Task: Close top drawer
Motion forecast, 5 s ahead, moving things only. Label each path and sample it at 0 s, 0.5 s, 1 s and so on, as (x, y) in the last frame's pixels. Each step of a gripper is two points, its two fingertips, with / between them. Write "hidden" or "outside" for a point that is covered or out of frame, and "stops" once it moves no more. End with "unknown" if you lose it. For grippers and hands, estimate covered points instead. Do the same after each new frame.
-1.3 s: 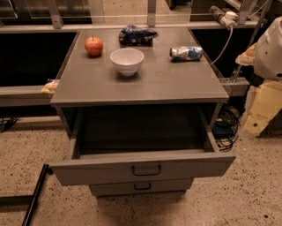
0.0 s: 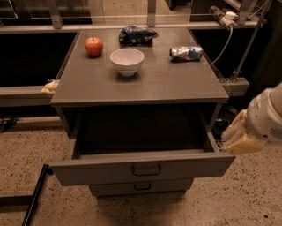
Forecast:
grey drawer front with black handle: (143, 169) (143, 169) (143, 169) (143, 169) (143, 169) (143, 169) (143, 169) (143, 165) (143, 159) (142, 152) (142, 144)
robot gripper with yellow fingers: (223, 149)/(223, 137) (222, 147)/(221, 140) (221, 154)/(219, 149) (203, 166)/(202, 161) (192, 175)/(191, 170) (188, 179)/(187, 175) (187, 179)/(186, 174) (186, 170)/(186, 166) (185, 162)/(185, 158) (184, 156)/(184, 152) (184, 152)/(183, 148)

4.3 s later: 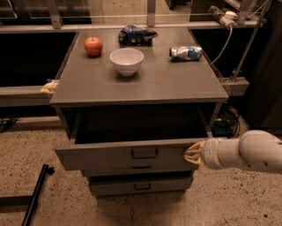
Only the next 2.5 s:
grey drawer front with black handle: (142, 154) (142, 146) (142, 139) (141, 134) stops
robot gripper with yellow fingers: (185, 157)/(184, 153) (184, 153)/(184, 149) (183, 149)/(183, 145) (184, 149)/(184, 145) (187, 152)/(186, 148) (188, 152)/(187, 148)

